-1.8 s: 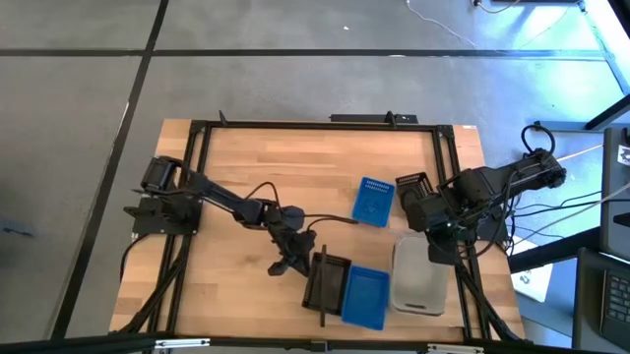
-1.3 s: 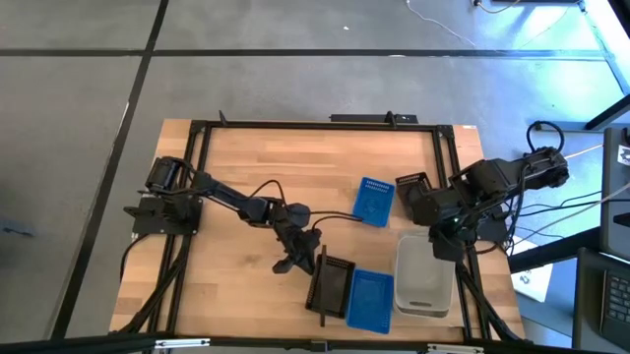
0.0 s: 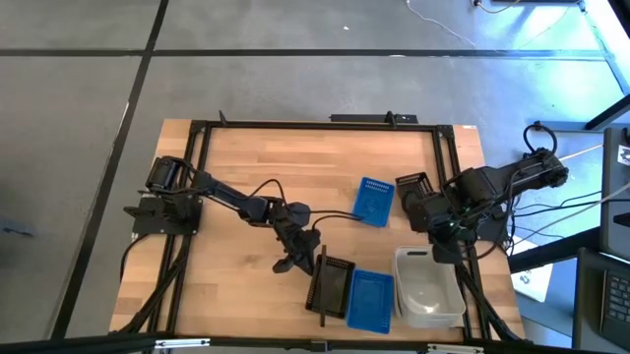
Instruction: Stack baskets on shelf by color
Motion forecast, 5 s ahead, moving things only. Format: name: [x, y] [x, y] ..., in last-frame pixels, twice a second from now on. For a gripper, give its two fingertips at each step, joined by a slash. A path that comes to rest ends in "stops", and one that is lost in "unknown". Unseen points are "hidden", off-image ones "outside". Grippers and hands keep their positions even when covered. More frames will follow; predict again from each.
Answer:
robot's left gripper: [314, 273]/[312, 275] [316, 262]/[315, 264] [305, 248]/[304, 250] [295, 228]/[294, 230] [296, 221]/[295, 223] stops
robot's right gripper: [431, 244]/[430, 241] [437, 250]/[436, 247] [435, 290]/[435, 287] [434, 305]/[434, 303] [439, 316]/[438, 313] [436, 314]/[435, 311] [432, 318]/[431, 315] [425, 318]/[425, 318] [429, 316]/[429, 316] [434, 312]/[434, 312] [437, 307]/[437, 307]

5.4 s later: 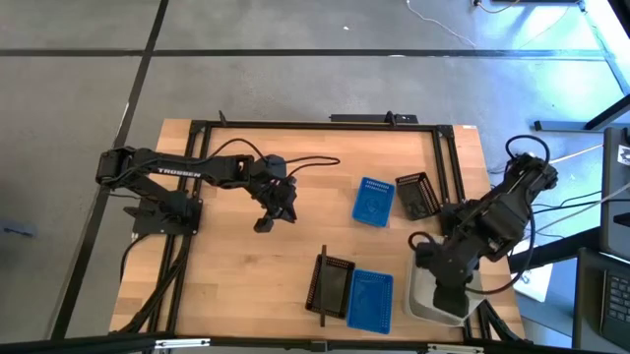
white plastic bin: [444, 283] [441, 273] [439, 275] [438, 276] [436, 273] [438, 267] [444, 269] [443, 267] [440, 267] stops
robot's right gripper: [441, 296]/[441, 296] [431, 301]/[431, 301] [428, 306]/[429, 300] [433, 305]/[435, 298] [425, 303]/[425, 296] [416, 293]/[416, 292] [428, 295]/[428, 295] [425, 292]/[425, 292] [418, 292]/[418, 291] [416, 296]/[418, 289] [413, 298]/[416, 290]

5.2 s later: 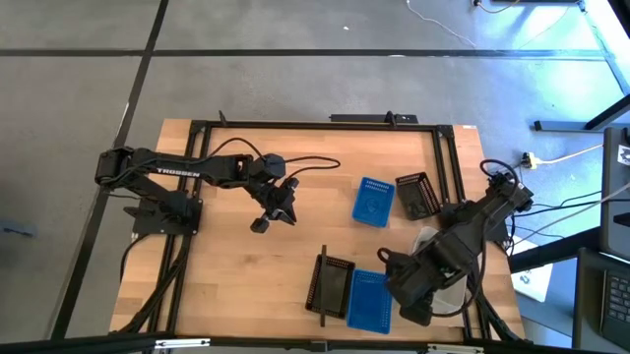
robot's left gripper: [296, 222]/[295, 224] [296, 222]/[295, 224] [296, 222]/[295, 224] [296, 222]/[295, 224] [296, 222]/[295, 224] [296, 222]/[295, 224] [296, 222]/[295, 224] [297, 221]/[295, 224] [297, 200]/[296, 202] [288, 205]/[287, 208] [288, 260]/[287, 263]
robot's right gripper: [415, 297]/[417, 289] [419, 297]/[421, 290] [411, 285]/[412, 284] [412, 281]/[412, 281] [421, 282]/[421, 282] [418, 296]/[418, 296] [412, 288]/[412, 288] [408, 270]/[408, 270] [390, 220]/[390, 220] [421, 183]/[421, 183] [429, 202]/[429, 202]

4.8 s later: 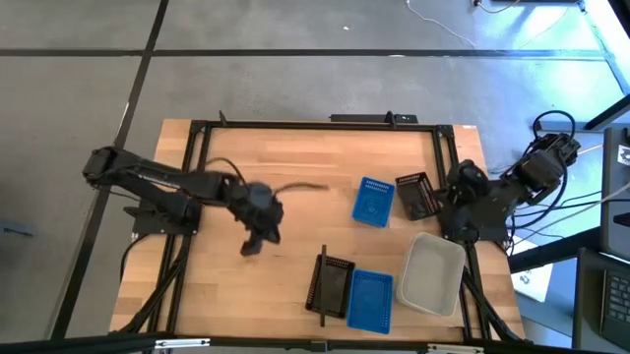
robot's left gripper: [281, 239]/[280, 241] [303, 277]/[303, 279] [318, 290]/[318, 293] [320, 282]/[320, 284] [308, 270]/[308, 272] [299, 230]/[299, 233] [301, 213]/[302, 216] stops
robot's right gripper: [429, 195]/[429, 195] [429, 203]/[429, 203] [430, 206]/[430, 206] [430, 206]/[430, 206] [427, 200]/[428, 196] [418, 176]/[424, 171] [408, 176]/[415, 172] [404, 176]/[411, 172] [412, 197]/[419, 193] [402, 200]/[409, 197] [404, 204]/[411, 202]

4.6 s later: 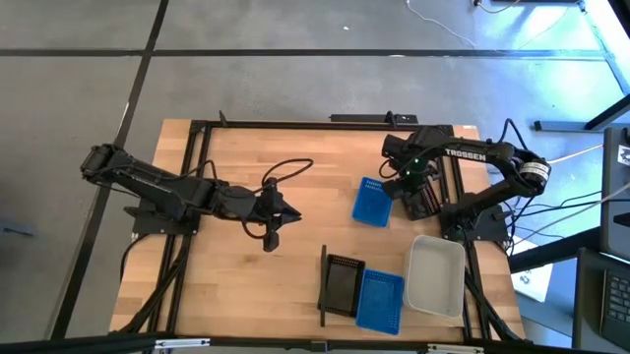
black plastic basket: [417, 196] [419, 196] [426, 182] [408, 170] [388, 195] [368, 234] [351, 261] [346, 271] [345, 274] stops
robot's left gripper: [301, 215]/[301, 218] [301, 215]/[302, 218] [301, 215]/[301, 218] [301, 215]/[301, 218] [302, 210]/[303, 212] [304, 203]/[304, 206] [304, 207]/[304, 210] stops
robot's right gripper: [403, 200]/[409, 197] [404, 205]/[410, 203] [410, 199]/[410, 199] [415, 181]/[415, 181] [402, 210]/[402, 210] [390, 244]/[390, 244] [374, 268]/[373, 268] [366, 275]/[366, 275] stops

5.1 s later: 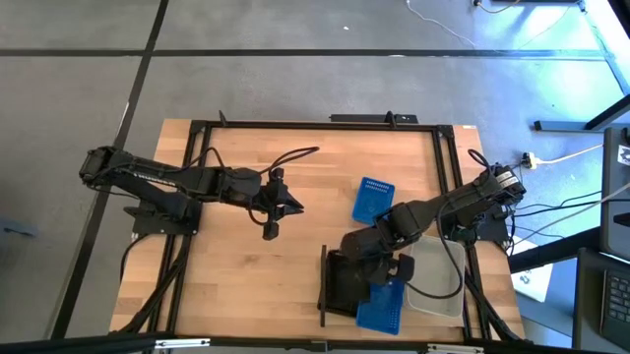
robot's left gripper: [304, 208]/[304, 211] [304, 208]/[304, 211] [304, 205]/[304, 208] [305, 197]/[305, 199] stops
robot's right gripper: [369, 274]/[364, 272] [370, 269]/[365, 267] [366, 230]/[365, 226] [369, 229]/[369, 225] [367, 227]/[368, 223] [367, 227]/[368, 224] [361, 224]/[361, 221] stops

